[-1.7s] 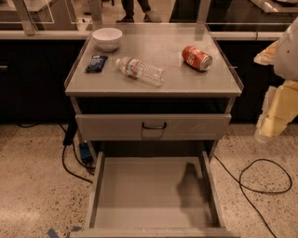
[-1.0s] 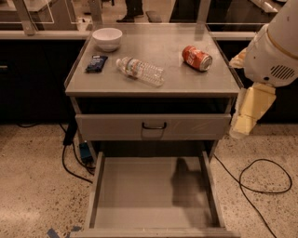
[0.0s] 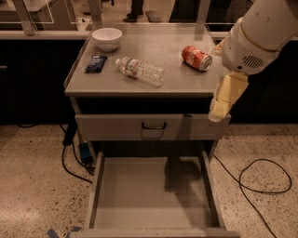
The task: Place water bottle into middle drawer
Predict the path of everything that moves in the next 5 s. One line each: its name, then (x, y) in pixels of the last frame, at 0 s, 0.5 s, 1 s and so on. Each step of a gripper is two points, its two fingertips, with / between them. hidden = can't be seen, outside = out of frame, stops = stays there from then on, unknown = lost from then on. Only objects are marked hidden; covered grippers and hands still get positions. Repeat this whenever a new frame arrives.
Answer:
robot gripper with yellow fingers: (215, 118)/(213, 51) (188, 103)/(186, 42) (179, 99)/(176, 40) (172, 94)/(167, 36) (160, 89)/(158, 34) (149, 85)/(151, 34) (146, 86)/(149, 36) (142, 87)/(147, 39) (139, 88)/(146, 41) (138, 87)/(145, 44) (139, 83)/(144, 53)

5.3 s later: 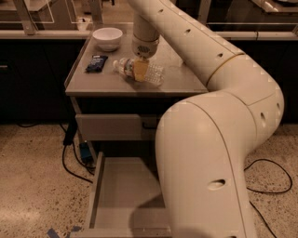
clear plastic water bottle: (140, 71) (140, 69) (140, 68) (141, 62) (152, 63) (160, 68) (163, 74) (162, 81) (167, 100) (171, 118) (173, 127)
robot gripper with yellow fingers: (139, 80)/(143, 59) (140, 77)/(143, 61) (140, 76)/(143, 60) (142, 72)/(145, 55) (152, 74)/(156, 56) (160, 80)/(165, 59) (163, 86)/(169, 65) (162, 92)/(167, 71) (167, 112)/(172, 91) (171, 130)/(177, 109) (173, 139)/(179, 118)

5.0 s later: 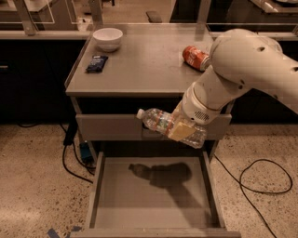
clear plastic water bottle: (173, 127) (174, 140) (175, 153) (172, 162) (165, 169) (163, 172) (161, 174) (172, 180) (179, 184) stops
robot gripper with yellow fingers: (173, 139)/(179, 118) (174, 151)/(179, 131) (175, 163)/(180, 144) (173, 171)/(177, 152) (165, 178)/(169, 161) (164, 181)/(168, 163) (162, 183)/(166, 166) (172, 190)/(176, 173) (179, 192)/(183, 176) stops

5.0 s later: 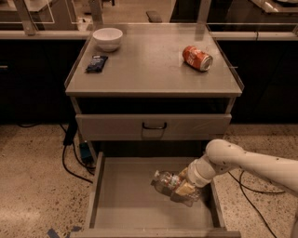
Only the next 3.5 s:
clear plastic water bottle: (178, 185) (173, 187) (168, 187) (168, 187) (168, 189) (168, 191) (169, 193) (168, 189)
robot gripper with yellow fingers: (178, 193)/(182, 176) (173, 194)/(177, 177) (169, 195)/(173, 178) (169, 195)/(173, 178) (169, 197)/(172, 178) (169, 201)/(172, 176) (171, 208)/(174, 169) (173, 210)/(177, 168)

